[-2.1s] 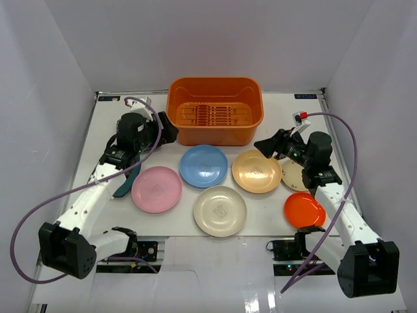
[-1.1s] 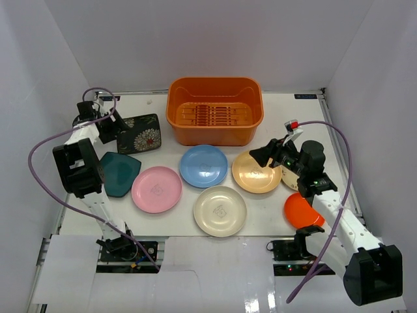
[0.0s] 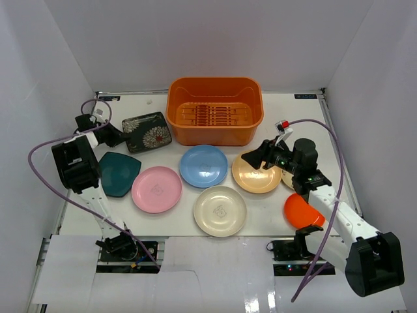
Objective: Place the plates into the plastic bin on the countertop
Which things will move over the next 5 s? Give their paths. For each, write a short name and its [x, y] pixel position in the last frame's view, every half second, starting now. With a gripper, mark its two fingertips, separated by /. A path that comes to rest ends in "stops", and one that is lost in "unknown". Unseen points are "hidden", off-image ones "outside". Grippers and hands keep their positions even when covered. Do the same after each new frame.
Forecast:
black floral square plate: [147, 132] [128, 100] [154, 95] [184, 113] [189, 115] [193, 109] [219, 100] [212, 111] [208, 116] stops
robot's left gripper: [128, 137]/[128, 137] [113, 118]/[113, 118] [142, 106]/[142, 106] [162, 117]/[162, 117] [169, 120]/[170, 119] [154, 124]/[167, 123] [153, 138]/[171, 137] [136, 142]/[155, 135] [119, 174]/[134, 159] [118, 139]/[134, 129] [141, 125]/[159, 128]
robot's right gripper: [241, 155]/[250, 152] [225, 145]/[236, 140] [215, 106]/[229, 99] [208, 114]/[221, 110] [209, 110]/[210, 110] [207, 93]/[208, 93] [234, 97]/[235, 97] [226, 104]/[231, 106] [217, 98]/[234, 99] [173, 110]/[176, 108] [140, 161]/[150, 155]

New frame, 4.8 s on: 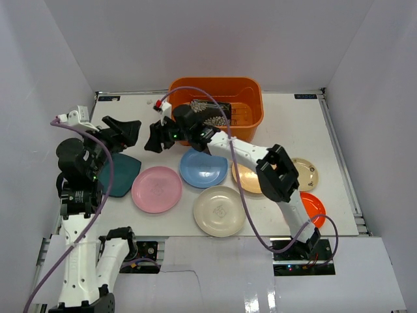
teal square plate: [117, 174] [117, 174] [117, 174] [115, 175] [112, 175] [109, 164] [113, 136] [183, 85] [212, 90] [213, 108] [214, 112]
robot's left gripper: [121, 126]/[139, 121] [159, 129]/[175, 138] [174, 139]/[189, 153] [173, 140]/[188, 154] [168, 138]/[185, 151] [165, 131]/[183, 140] [138, 105]/[159, 114] [142, 123]/[164, 125] [152, 139]/[173, 141] stops
robot's right gripper: [145, 147]/[153, 141] [135, 156]/[146, 152] [132, 163]/[142, 161] [131, 165]/[136, 164] [129, 162]/[130, 162] [129, 156]/[129, 156] [135, 122]/[135, 122] [211, 75]/[211, 75] [239, 89]/[239, 89] [234, 106]/[234, 106] [225, 98]/[238, 104]

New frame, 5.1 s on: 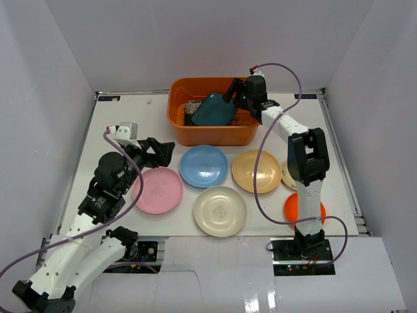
yellow round plate: [257, 171] [257, 171] [257, 171] [257, 171] [257, 171] [248, 158] [234, 102] [221, 109] [213, 112] stops
pink round plate: [158, 190] [158, 190] [158, 190] [158, 190] [158, 190] [155, 192] [153, 195] [154, 187] [154, 130] [183, 102] [204, 104]
robot's left gripper: [153, 140]/[174, 142] [156, 141]/[176, 143] [169, 163]/[188, 164] [173, 183]/[186, 182] [174, 196]/[188, 197] [178, 198]/[181, 198] [176, 194]/[176, 194] [175, 181]/[175, 181] [180, 128]/[180, 128] [220, 88]/[220, 88] [237, 104]/[237, 104]
robot's right gripper: [223, 97]/[237, 102] [217, 89]/[235, 90] [231, 110]/[233, 110] [232, 174]/[243, 170] [235, 182]/[241, 180] [230, 163]/[230, 163] [202, 95]/[202, 95] [197, 107]/[197, 107] [195, 106]/[203, 101] [248, 119]/[248, 119] [245, 148]/[246, 147]

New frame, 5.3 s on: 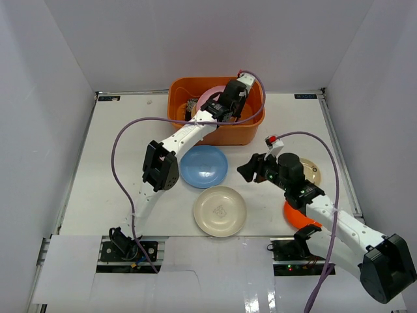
cream round plate: [220, 211] [220, 211] [219, 180] [218, 131] [219, 100] [218, 110] [215, 112] [215, 112] [215, 112] [215, 112] hidden
blue round plate: [203, 166] [203, 166] [203, 166] [203, 166] [203, 166] [204, 167] [211, 166] [228, 132] [228, 94] [219, 99] [217, 108]
robot's left gripper: [233, 105]/[239, 108] [227, 96]/[245, 103] [170, 147]/[190, 146] [169, 179]/[186, 172] [172, 179]/[189, 172] [177, 178]/[189, 174] [183, 174]/[183, 174] [194, 135]/[194, 135] [205, 92]/[205, 92] [198, 99]/[200, 98] [198, 86]/[216, 82]
robot's right gripper: [237, 169]/[247, 166] [233, 201]/[243, 198] [238, 198]/[238, 198] [253, 120]/[253, 120] [243, 89]/[243, 89] [236, 95]/[245, 95] [238, 89]/[249, 89] [270, 86]/[270, 86] [290, 84]/[292, 84] [273, 98]/[276, 98] [292, 127]/[302, 131]

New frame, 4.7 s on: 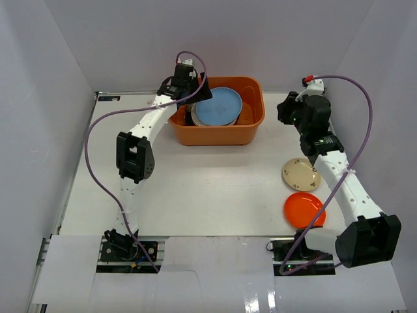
small beige patterned plate: [302, 174] [302, 174] [300, 173] [297, 170] [301, 148] [297, 124] [287, 94] [236, 78] [212, 112] [212, 113] hidden
small orange plate: [304, 211] [304, 211] [304, 211] [304, 211] [304, 211] [305, 211] [271, 197] [217, 147] [201, 100] [216, 105] [212, 113]
robot's left gripper: [194, 99]/[211, 95] [218, 100]/[236, 99] [232, 195]/[246, 198] [249, 214]/[263, 220] [264, 212]/[278, 217] [284, 201]/[293, 203] [268, 199]/[268, 199] [193, 147]/[193, 147] [178, 99]/[178, 99] [199, 103]/[199, 103] [193, 110]/[209, 104]
robot's right gripper: [279, 106]/[284, 106] [305, 151]/[314, 160] [322, 171]/[330, 185] [313, 175]/[316, 181] [315, 161]/[315, 161] [318, 133]/[318, 133] [318, 113]/[318, 113] [255, 76]/[255, 76] [228, 104]/[232, 105] [243, 85]/[253, 87] [244, 87]/[259, 88]

